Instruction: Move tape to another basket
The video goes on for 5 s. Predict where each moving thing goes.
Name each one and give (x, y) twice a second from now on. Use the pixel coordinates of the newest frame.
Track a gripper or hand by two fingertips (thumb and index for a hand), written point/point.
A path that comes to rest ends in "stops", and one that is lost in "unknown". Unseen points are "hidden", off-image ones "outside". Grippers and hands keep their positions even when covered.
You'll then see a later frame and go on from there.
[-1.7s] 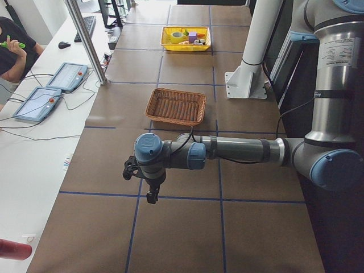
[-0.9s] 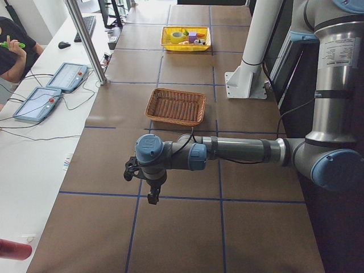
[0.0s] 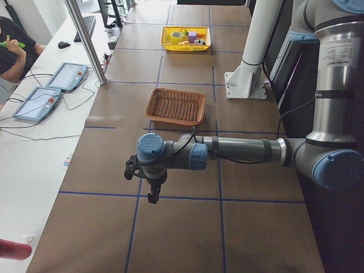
yellow tape roll: (177, 38) (177, 38) (177, 38) (177, 38) (177, 38) (177, 38) (177, 37) (177, 37) (176, 37) (172, 29) (169, 24)
person's hand: (16, 42)/(8, 36) (16, 42)/(8, 36) (16, 42)/(8, 36) (16, 43)/(8, 36) (13, 44)/(6, 39) (9, 45)/(4, 41) (7, 46)/(3, 43) (8, 45)/(2, 42) stops
robot's left gripper: (157, 199)/(163, 178) (161, 198)/(167, 178) (162, 195)/(168, 175) (163, 195)/(169, 175) (163, 195)/(169, 174) (163, 195)/(169, 174) (163, 195)/(169, 174) (163, 195)/(169, 174) (163, 193)/(169, 173) (163, 189)/(169, 169) (159, 173)/(164, 153)
robot's right gripper: outside (174, 6)/(173, 2) (175, 18)/(175, 14) (175, 29)/(175, 25) (176, 35)/(176, 30) (177, 38)/(178, 33) (178, 39)/(178, 34) (178, 39)/(178, 37) (177, 37)/(177, 36) (174, 28)/(174, 27) (170, 27)/(170, 26)

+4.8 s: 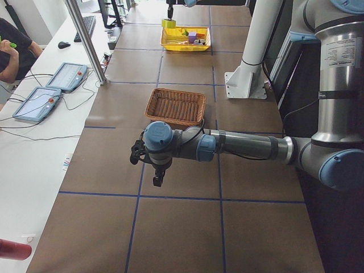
yellow tape roll: (169, 23) (170, 25) (171, 27) (177, 31) (186, 35) (196, 38) (204, 40) (208, 42) stops
robot's left gripper: (161, 181)/(166, 162) (160, 156)/(163, 138) (165, 132)/(166, 114) (171, 110)/(170, 92) (178, 86)/(175, 69) (190, 61)/(185, 46) (200, 52)/(196, 38) (204, 48)/(200, 34) (206, 47)/(202, 33) (209, 45)/(204, 31) (210, 44)/(205, 30)
robot's right gripper: (171, 26)/(171, 26) (170, 28)/(171, 29) (172, 32)/(173, 33) (178, 37)/(179, 39) (187, 42)/(188, 44) (197, 45)/(198, 48) (206, 48)/(207, 50) (210, 50)/(210, 52) stops

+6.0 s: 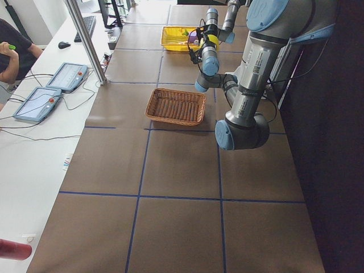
yellow tape roll: (209, 44) (208, 44) (208, 44) (203, 48) (195, 56) (187, 65) (182, 73) (180, 81) (179, 88) (177, 96) (175, 103)
robot's left gripper: (208, 40)/(206, 34) (207, 38)/(206, 35) (208, 38)/(207, 35) (203, 39)/(202, 36) (196, 46)/(195, 43) (184, 57)/(184, 53) (182, 68)/(182, 65) (179, 76)/(179, 73) (180, 91)/(181, 89) (176, 103)/(177, 101) (176, 104)/(177, 102)
robot's right gripper: (211, 50)/(212, 53) (210, 45)/(212, 55) (210, 44)/(212, 55) (210, 44)/(212, 55) (202, 42)/(203, 52) (184, 44)/(184, 49) (176, 41)/(176, 40) (175, 35)/(174, 30) (177, 25)/(174, 20) (177, 22)/(175, 18) (177, 22)/(175, 17)

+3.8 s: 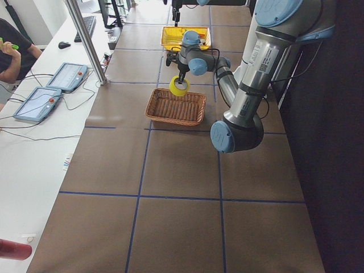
yellow tape roll: (179, 86) (177, 93) (176, 101) (174, 108) (172, 109) stops
robot's left gripper: (181, 84)/(181, 82) (177, 101)/(178, 99) (176, 104)/(177, 102) (176, 103)/(178, 101) (174, 104)/(180, 96) (164, 106)/(172, 97) (151, 138)/(159, 125) (149, 177)/(156, 159) (160, 198)/(164, 177) (165, 204)/(168, 183) (166, 206)/(169, 185)
robot's right gripper: (176, 28)/(174, 23) (177, 23)/(175, 18) (177, 22)/(175, 18) (177, 22)/(175, 17) (176, 21)/(175, 17) (176, 17)/(173, 12) (177, 10)/(173, 5) (180, 6)/(178, 2) (181, 7)/(179, 2) (182, 6)/(181, 2) (179, 3)/outside

